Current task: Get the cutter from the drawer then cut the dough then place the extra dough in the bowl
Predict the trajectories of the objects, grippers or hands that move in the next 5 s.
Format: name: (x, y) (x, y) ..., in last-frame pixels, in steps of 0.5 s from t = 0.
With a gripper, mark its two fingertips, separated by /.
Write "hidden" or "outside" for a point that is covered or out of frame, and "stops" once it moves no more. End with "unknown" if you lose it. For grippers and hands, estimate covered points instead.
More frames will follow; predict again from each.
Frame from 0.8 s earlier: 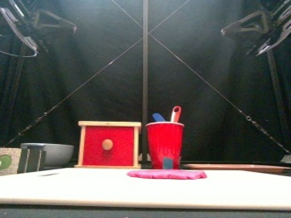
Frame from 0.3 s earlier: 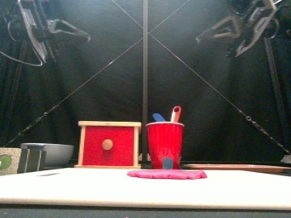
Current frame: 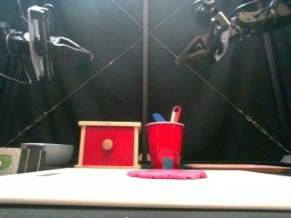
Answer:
left gripper: (92, 55)/(92, 59) (101, 89)/(100, 93) (108, 118)/(105, 121) (104, 126)/(102, 129) (108, 129)/(104, 135) (112, 131)/(102, 144) (114, 136)/(101, 152) (114, 140)/(104, 153) (112, 142)/(104, 151) (111, 142)/(103, 151) (109, 141)/(100, 151)
right gripper: (176, 62)/(178, 64) (141, 89)/(144, 90) (113, 112)/(116, 114) (111, 123)/(114, 123) (110, 123)/(114, 124) (110, 123)/(114, 124) (110, 123)/(113, 124) (110, 123)/(113, 124) stops

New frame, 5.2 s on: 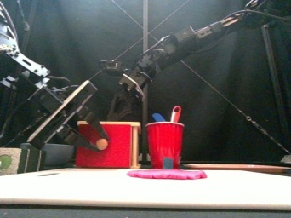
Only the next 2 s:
red drawer with wooden knob: (105, 146) (103, 146) (100, 145) stops
left gripper: (108, 141)/(99, 151) (106, 140)/(96, 151) (104, 140)/(93, 152) stops

